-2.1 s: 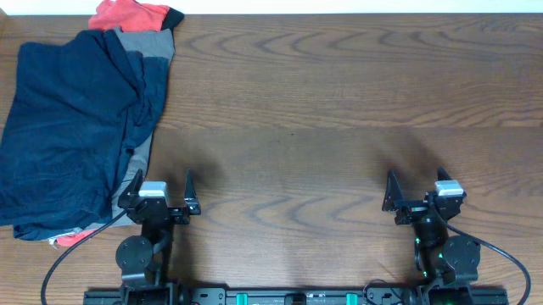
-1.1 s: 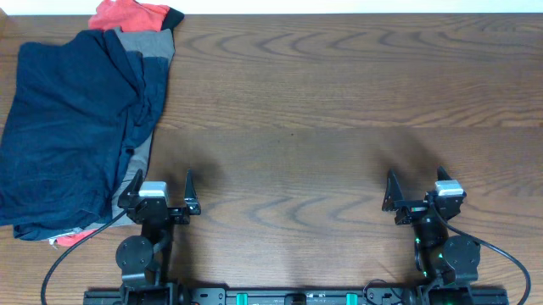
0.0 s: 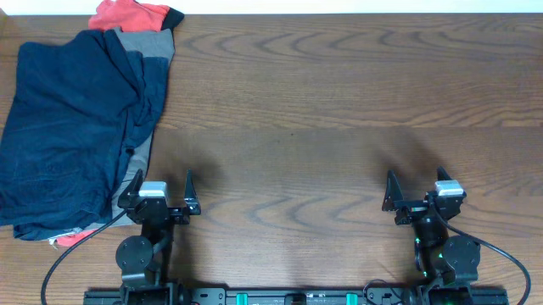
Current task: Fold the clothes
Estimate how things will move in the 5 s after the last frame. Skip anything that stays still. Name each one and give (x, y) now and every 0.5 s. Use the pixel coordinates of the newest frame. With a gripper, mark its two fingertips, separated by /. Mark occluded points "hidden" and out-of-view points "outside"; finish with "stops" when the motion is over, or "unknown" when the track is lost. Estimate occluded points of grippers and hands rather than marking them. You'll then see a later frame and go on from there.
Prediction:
robot's left gripper: (142, 171)/(188, 172) (142, 171)/(188, 172) (142, 171)/(188, 172) (143, 168)/(190, 170) (128, 150)/(180, 152) (114, 119)/(170, 120) (115, 115)/(169, 115) (127, 120)/(177, 118) (128, 117)/(174, 112) (24, 114)/(69, 91) outside/(15, 135)
robot's right gripper: (391, 172)/(436, 168) (391, 172)/(436, 168) (391, 172)/(436, 168) (393, 168)/(440, 163) (405, 158)/(457, 151) (399, 124)/(453, 112) (380, 99)/(427, 86) (375, 97)/(420, 86) (373, 95)/(417, 86) (362, 99)/(402, 92) (359, 100)/(397, 92)

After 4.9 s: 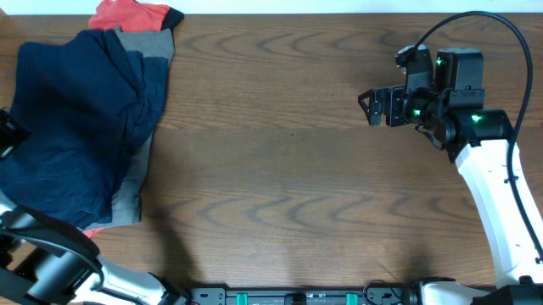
navy blue shorts: (76, 127) (76, 127) (76, 127) (76, 127) (84, 120) (100, 113) (127, 105) stops
robot's left gripper: outside/(20, 133) outside/(16, 145) outside/(10, 149) (1, 174)/(12, 165) (16, 148)/(17, 147) (183, 56)/(184, 56) (379, 109)/(380, 109) (302, 100)/(321, 107) (215, 132)/(241, 141) (204, 155)/(230, 164) (209, 169)/(229, 176)
robot's right gripper: (361, 99)/(400, 92) (346, 105)/(385, 95) (347, 105)/(385, 95) (347, 103)/(385, 93) (348, 96)/(385, 86) (399, 83)/(435, 84) (469, 90)/(506, 104) (464, 92)/(501, 105) (437, 91)/(474, 101) (429, 91)/(467, 99) (429, 90)/(467, 98)

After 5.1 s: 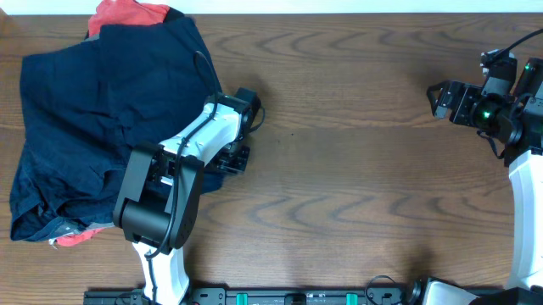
navy blue shorts: (127, 105) (148, 102) (235, 118) (278, 132) (286, 138) (286, 138) (286, 138) (286, 138) (289, 137) (310, 132) (341, 128)
robot's left gripper: (216, 170)/(224, 172) (250, 136)/(251, 137) (362, 142)/(363, 143) (371, 160)/(393, 183) (274, 84)/(318, 94) (203, 87)/(247, 84) (203, 90)/(247, 87) (202, 96)/(245, 93) (201, 101)/(244, 98) stops
robot's right gripper: (429, 90)/(467, 98) (431, 88)/(468, 95) (437, 88)/(474, 96) (455, 89)/(493, 101) (444, 75)/(481, 81) (371, 66)/(403, 63) (359, 87)/(386, 83) (357, 90)/(378, 87) (366, 86)/(372, 86) (404, 86)/(404, 86) (440, 110)/(440, 110)

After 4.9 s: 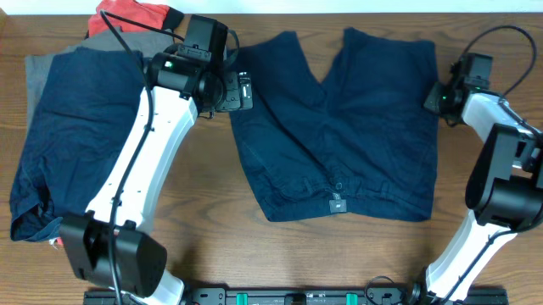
robot's left gripper: (202, 99)/(246, 96) (210, 109)/(251, 109) (217, 144)/(258, 147) (228, 178)/(263, 183) (246, 191)/(278, 197) (246, 200)/(277, 203) (248, 200)/(276, 202) (253, 195)/(272, 198) (267, 202)/(268, 202) (257, 200)/(277, 204) (259, 202)/(275, 205)
robot's right gripper: (436, 104)/(436, 104) (431, 102)/(456, 116) (414, 113)/(442, 125) (402, 129)/(430, 140) stops

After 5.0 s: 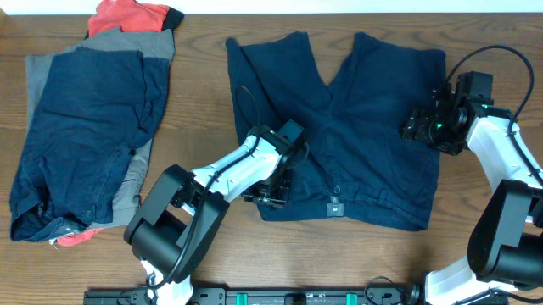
navy blue shorts: (342, 130) (339, 134) (327, 144) (327, 144) (327, 144) (327, 144) (332, 141) (346, 135) (359, 128) (368, 123) (371, 120)
robot's left gripper: (259, 202)/(275, 205) (260, 210)/(261, 211) (231, 216)/(257, 219) (212, 176)/(253, 175) (220, 117)/(263, 118) (216, 113)/(259, 115) (218, 116)/(260, 118) (220, 111)/(262, 114) (224, 119)/(263, 123) (228, 114)/(267, 117) (221, 112)/(258, 114)
robot's right gripper: (402, 130)/(431, 141) (402, 130)/(432, 141) (402, 131)/(431, 142) (398, 145)/(432, 158) (400, 165)/(438, 181) (383, 187)/(420, 204) (371, 195)/(410, 210) (380, 197)/(416, 216) (429, 145)/(459, 166) (443, 102)/(474, 121) (448, 86)/(487, 101)

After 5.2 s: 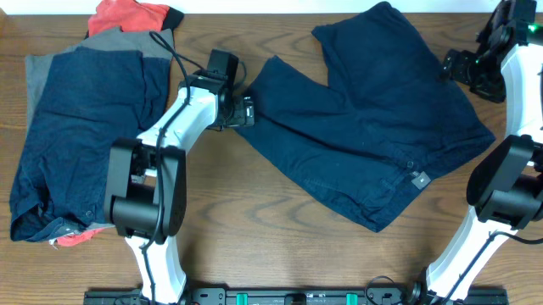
navy blue shorts: (372, 119) (372, 119) (370, 119) (344, 136) (335, 141) (334, 141) (337, 139) (353, 127) (370, 115) stops
robot's left gripper: (211, 119)/(247, 118) (217, 122)/(240, 121) (228, 125)/(230, 125) (211, 180)/(212, 179) (184, 187)/(219, 186) (175, 115)/(219, 109) (176, 113)/(220, 109) (178, 124)/(221, 120) (187, 114)/(229, 111) (232, 105)/(267, 109) (255, 86)/(288, 92)
robot's right gripper: (440, 78)/(477, 94) (404, 80)/(437, 91) (398, 80)/(430, 90) (395, 80)/(427, 90) (403, 93)/(436, 106) (415, 125)/(448, 141) (406, 144)/(424, 153) (433, 108)/(448, 116) (436, 82)/(465, 97) (440, 77)/(479, 91) (437, 65)/(480, 80)

